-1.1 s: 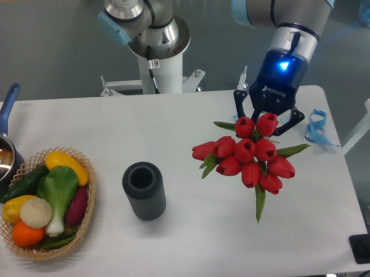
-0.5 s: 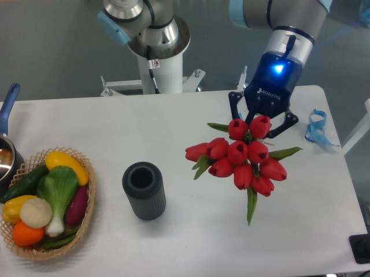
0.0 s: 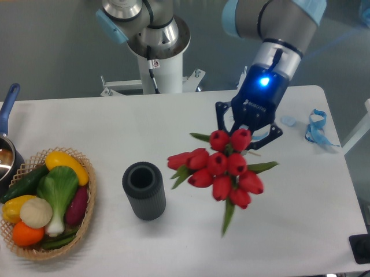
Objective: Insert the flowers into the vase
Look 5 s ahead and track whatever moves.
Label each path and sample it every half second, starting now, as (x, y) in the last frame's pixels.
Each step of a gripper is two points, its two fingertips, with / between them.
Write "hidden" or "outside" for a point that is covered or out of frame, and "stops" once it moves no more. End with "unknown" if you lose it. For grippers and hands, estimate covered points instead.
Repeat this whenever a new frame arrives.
red tulip bouquet: (221, 170) (167, 152) (132, 125) (118, 121) (111, 128) (113, 151) (118, 169) (122, 176) (128, 181) (134, 182) (133, 183)
gripper: (233, 162)/(226, 159) (183, 169)/(177, 164) (145, 142)/(140, 136) (123, 138)/(119, 132) (122, 146)/(118, 140) (124, 162)/(120, 157) (129, 177)/(125, 171) (131, 182)/(126, 176) (140, 187)/(134, 178) (155, 194)/(133, 164) (163, 192)/(140, 165)

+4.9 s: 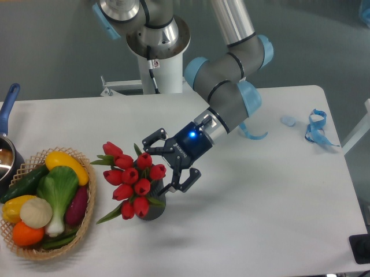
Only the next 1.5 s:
gripper: (161, 194)/(139, 166) (210, 176)/(181, 155) (282, 133)/(244, 124) (300, 104)/(269, 94)

